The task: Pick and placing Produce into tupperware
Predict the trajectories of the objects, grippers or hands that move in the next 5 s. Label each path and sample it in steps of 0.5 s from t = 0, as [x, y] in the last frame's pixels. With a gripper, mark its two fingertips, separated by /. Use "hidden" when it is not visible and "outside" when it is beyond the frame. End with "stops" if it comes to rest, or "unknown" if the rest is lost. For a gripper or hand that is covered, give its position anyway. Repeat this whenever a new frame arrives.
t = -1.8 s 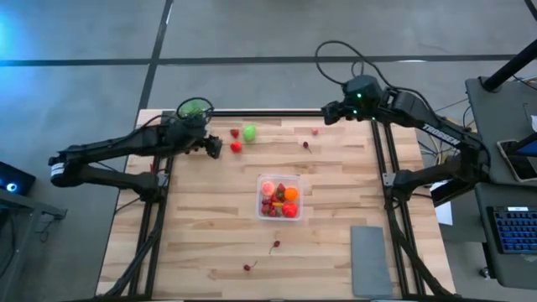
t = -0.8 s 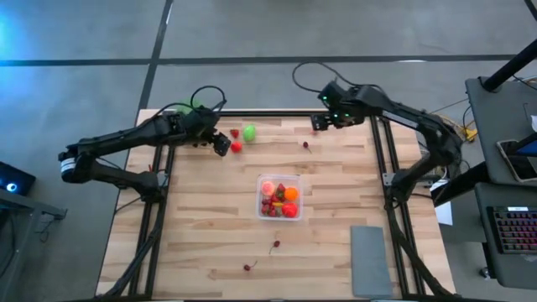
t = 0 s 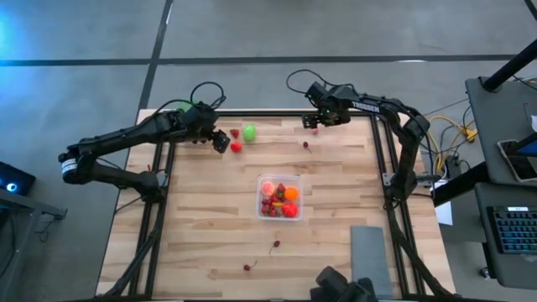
small pink fruit: [315, 132] [315, 132] [315, 132] [315, 132] [315, 132] [315, 132] [315, 132] hidden hidden [285, 185] [285, 185]
robot's left gripper: [216, 127]/[225, 133] [217, 125]/[226, 132] [217, 125]/[226, 131] [217, 124]/[226, 131] [217, 124]/[226, 131] [217, 124]/[226, 131] [216, 124]/[226, 131] [217, 124]/[226, 131] [216, 124]/[225, 132] [219, 121]/[228, 129] [230, 136]/[237, 143]
robot's right gripper: [313, 128]/[326, 126] [311, 133]/[324, 131] [309, 128]/[321, 127] [310, 130]/[321, 130] [308, 133]/[318, 132] [310, 133]/[317, 132] [310, 133]/[315, 132] [293, 160]/[295, 155] [295, 187]/[297, 181] [294, 166]/[299, 157] [316, 151]/[322, 143]

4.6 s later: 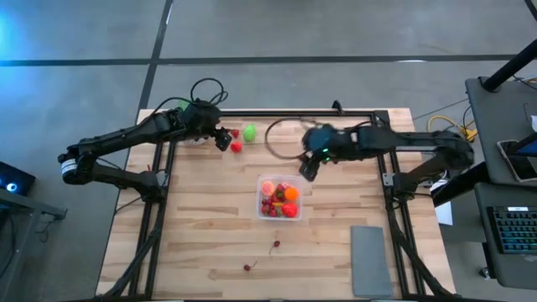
robot's left gripper: [221, 121]/[229, 129] [231, 140]/[239, 146] [210, 141]/[221, 142] [229, 130]/[239, 132] [217, 131]/[216, 143] [215, 136]/[213, 147] [220, 136]/[217, 146] [221, 138]/[219, 149] [220, 140]/[218, 148] stops
robot's right gripper: [298, 158]/[303, 149] [319, 152]/[325, 144] [328, 152]/[334, 144] stops

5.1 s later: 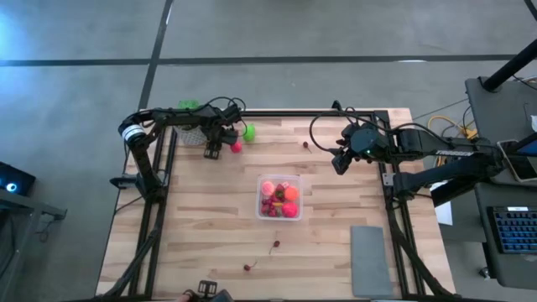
robot's left gripper: [218, 141]/[216, 146] [216, 141]/[216, 143] [221, 132]/[221, 132] [217, 132]/[220, 138] [212, 133]/[216, 145] [214, 135]/[215, 147] [215, 138]/[214, 150] [216, 134]/[214, 146] [216, 140]/[214, 150] [217, 141]/[216, 145] [214, 135]/[214, 141]
robot's right gripper: [330, 149]/[336, 142] [330, 149]/[336, 142] [330, 150]/[336, 142] [330, 150]/[336, 143] [330, 151]/[337, 144] [331, 155]/[338, 148] [332, 153]/[338, 146] [339, 151]/[344, 145] stops

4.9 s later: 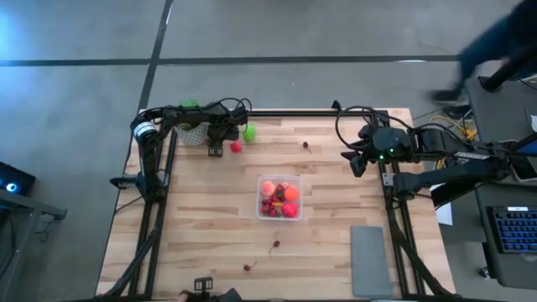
robot's left gripper: [213, 137]/[213, 142] [212, 136]/[211, 145] [209, 140]/[207, 149] [208, 140]/[207, 144] [211, 138]/[210, 142] [247, 146]/[245, 151] [278, 179]/[279, 183] [273, 183]/[278, 194] [257, 153]/[265, 163] [240, 144]/[249, 153] [231, 135]/[241, 142]
robot's right gripper: [342, 154]/[347, 147] [342, 154]/[347, 147] [342, 155]/[347, 148] [341, 155]/[347, 148] [341, 155]/[347, 148] [341, 156]/[347, 150] [341, 162]/[345, 155] [337, 164]/[343, 157] [311, 155]/[318, 150] [302, 139]/[309, 134] [301, 144]/[307, 140]

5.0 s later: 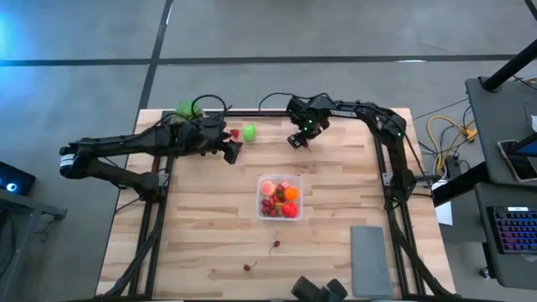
dark red cherry: [305, 145] hidden hidden hidden hidden [282, 189] stops
robot's left gripper: [231, 135]/[241, 142] [230, 132]/[241, 140] [231, 134]/[241, 141] [231, 134]/[241, 141] [231, 134]/[241, 142] [233, 147]/[241, 155] [234, 213]/[236, 228] [246, 254]/[245, 271] [249, 261]/[248, 277] stops
robot's right gripper: [301, 144]/[307, 140] [301, 146]/[307, 142] [303, 147]/[306, 145] [298, 150]/[300, 148] [289, 188]/[290, 184] [287, 189]/[290, 179] [313, 146]/[321, 135] [320, 149]/[329, 138] stops

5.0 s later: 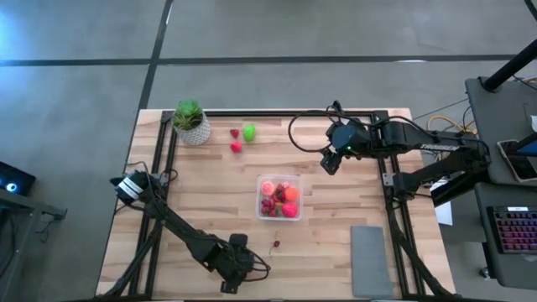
robot's left gripper: [248, 262]/[246, 274] [248, 266]/[247, 270] [246, 233]/[246, 236] [269, 186]/[269, 189] [264, 186]/[268, 198] [229, 152]/[234, 165] [222, 144]/[232, 148] [230, 147]/[241, 151] [235, 145]/[245, 148] [239, 140]/[249, 143] [239, 145]/[249, 149]
robot's right gripper: [321, 151]/[329, 140] [321, 151]/[329, 140] [321, 152]/[329, 141] [321, 163]/[329, 153] [319, 182]/[326, 171] [309, 193]/[314, 181] [307, 186]/[314, 177] stops

